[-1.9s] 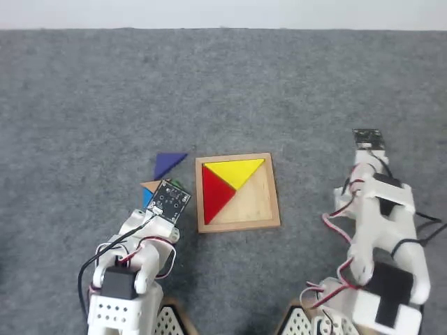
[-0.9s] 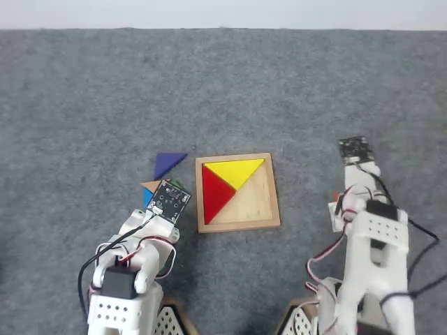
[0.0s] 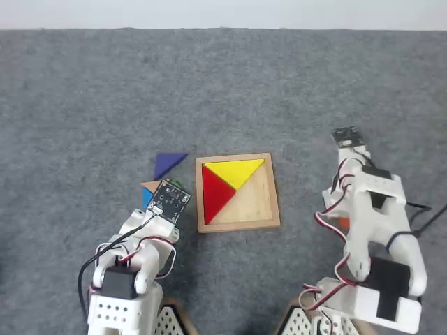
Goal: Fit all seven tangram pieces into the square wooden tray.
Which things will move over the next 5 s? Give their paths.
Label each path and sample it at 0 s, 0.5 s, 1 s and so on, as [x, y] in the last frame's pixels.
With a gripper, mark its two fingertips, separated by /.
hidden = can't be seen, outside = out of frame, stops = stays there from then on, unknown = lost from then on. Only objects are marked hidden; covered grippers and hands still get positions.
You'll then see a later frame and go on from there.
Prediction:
orange parallelogram: [350, 215] [361, 217] [377, 212] hidden hidden hidden hidden hidden hidden [384, 203] [376, 209]
right gripper: [349, 216]/[360, 213] [365, 214]/[375, 215] [381, 208]/[391, 212] [378, 202]/[388, 205] [369, 200]/[380, 201] [375, 203]/[385, 205] [379, 206]/[389, 208] [378, 207]/[389, 209] [369, 205]/[380, 206] [385, 205]/[395, 208] [383, 207]/[393, 210]

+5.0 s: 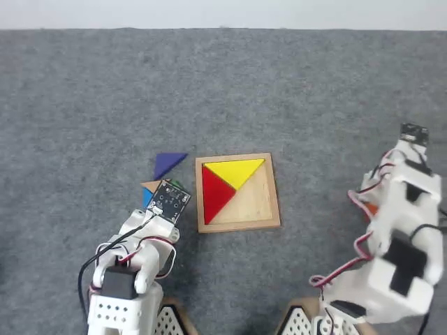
orange parallelogram: [376, 209] [374, 210] [372, 212] [371, 213] [372, 211] [359, 204] [347, 200] [345, 199] [315, 196] [269, 191] [246, 185]
right gripper: [383, 207]/[393, 210] [382, 208]/[392, 211] [381, 209]/[391, 212] [380, 210]/[389, 214] [377, 212]/[388, 215] [362, 208]/[373, 208] [350, 204]/[362, 204] [342, 201]/[359, 202] [307, 197]/[327, 197] [260, 192]/[279, 189] [238, 186]/[257, 184]

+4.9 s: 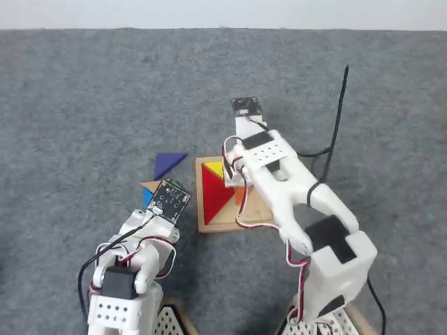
orange parallelogram: [243, 186] [258, 182] [265, 183] [270, 184] [270, 183] stops
square wooden tray: [236, 192] [236, 192] [244, 191] [249, 191] stops
large red triangle: [214, 193] [214, 193] [222, 192] [226, 192] stops
large yellow triangle: [235, 170] [235, 170] [241, 169] [245, 169] stops
left gripper: [145, 246]/[152, 249] [145, 246]/[152, 249] [145, 246]/[152, 249] [145, 246]/[152, 249] [145, 246]/[152, 249] [145, 246]/[152, 249] [146, 246]/[153, 250] [151, 249]/[158, 253] [145, 225]/[155, 232] [135, 195]/[150, 206] [135, 179]/[154, 192]
right gripper: [235, 186]/[254, 184] [250, 182]/[269, 181] [254, 177]/[272, 176] [260, 183]/[276, 181] [268, 192]/[282, 189] [277, 188]/[293, 185] [296, 200]/[313, 197] [336, 238]/[350, 238] [343, 247]/[356, 247] [342, 249]/[355, 248] [341, 250]/[354, 249]

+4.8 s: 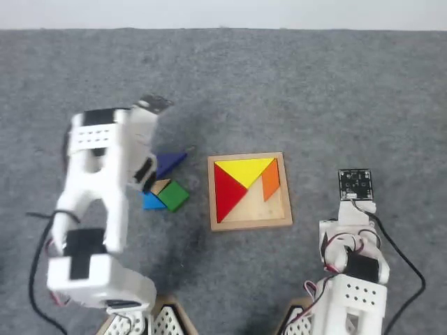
green square: [173, 195] [172, 196] [171, 196] [170, 195] [192, 190] [214, 186] [189, 191] [165, 196] [150, 200] hidden hidden
large red triangle: [226, 192] [226, 192] [226, 192] [226, 192] [230, 192] [237, 193] [237, 193] [237, 193] [237, 193] [237, 193] hidden
left gripper: [129, 177]/[147, 190] [143, 182]/[164, 196] [157, 186]/[180, 202] [159, 187]/[181, 205] [182, 182]/[203, 199] [204, 178]/[225, 193] [179, 183]/[200, 199] [154, 189]/[175, 204] [168, 193]/[188, 208] [226, 196]/[246, 211] [258, 200]/[278, 217]
right gripper: [341, 250]/[354, 249] [341, 250]/[354, 250] [340, 251]/[353, 250] [340, 251]/[353, 251] [342, 252]/[355, 251] [345, 252]/[358, 252] [347, 253]/[360, 254] [349, 254]/[362, 255] [356, 254]/[369, 256] [366, 254]/[379, 257] [371, 254]/[383, 258]

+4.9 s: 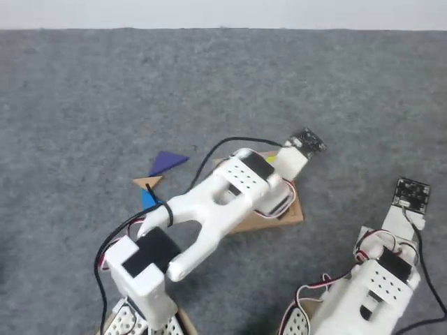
left gripper: [258, 199]/[278, 216] [259, 202]/[279, 220] [252, 199]/[272, 216] [252, 200]/[272, 219] [250, 199]/[272, 217] [249, 198]/[270, 217] [250, 199]/[274, 219] [253, 202]/[281, 223] [246, 188]/[278, 205] [144, 173]/[193, 171] [136, 175]/[184, 172]
right gripper: [371, 254]/[383, 258] [371, 254]/[383, 258] [370, 253]/[383, 258] [370, 253]/[383, 258] [370, 253]/[383, 258] [370, 253]/[383, 258] [370, 253]/[383, 258] [370, 253]/[383, 258] [370, 253]/[383, 258] [355, 218]/[368, 218] [333, 211]/[345, 209]

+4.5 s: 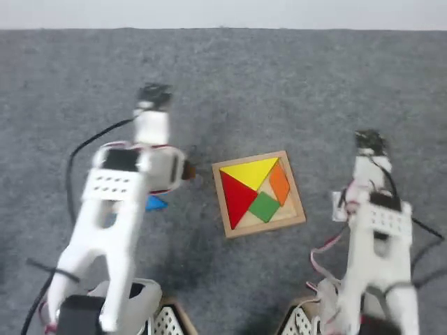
orange parallelogram: [279, 184] [274, 184] [269, 184] [265, 184] [265, 184] [265, 185] [265, 184] [267, 186] [266, 185] [268, 184] [272, 183]
green square: [264, 207] [258, 206] [251, 205] [246, 204] [246, 204] [246, 204] [246, 204] [246, 204] [245, 204] [247, 203] [250, 202]
square wooden tray: [258, 194] [252, 193] [247, 191] [242, 190] [242, 190] [242, 190] [242, 190] [242, 190] [242, 190] [246, 189] [250, 188]
large red triangle: [237, 198] [231, 195] [225, 193] [221, 191] [221, 191] [221, 191] [221, 191] [221, 191] [221, 191] [224, 190] [228, 189]
large yellow triangle: [251, 172] [247, 170] [243, 169] [240, 168] [240, 168] [240, 168] [240, 168] [240, 168] [240, 168] [242, 167] [246, 166]
left gripper: [144, 173]/[193, 171] [136, 175]/[184, 172] [128, 176]/[175, 173] [122, 178]/[169, 174] [123, 180]/[170, 177] [123, 180]/[170, 177] [117, 181]/[163, 176] stops
right gripper: [355, 218]/[368, 218] [333, 211]/[345, 209] [310, 203]/[322, 201] [287, 196]/[299, 193] [263, 194]/[273, 189] [276, 186]/[286, 181] [273, 177]/[284, 173] [270, 189]/[281, 185] [276, 187]/[287, 183] [274, 190]/[285, 185] [269, 195]/[280, 190]

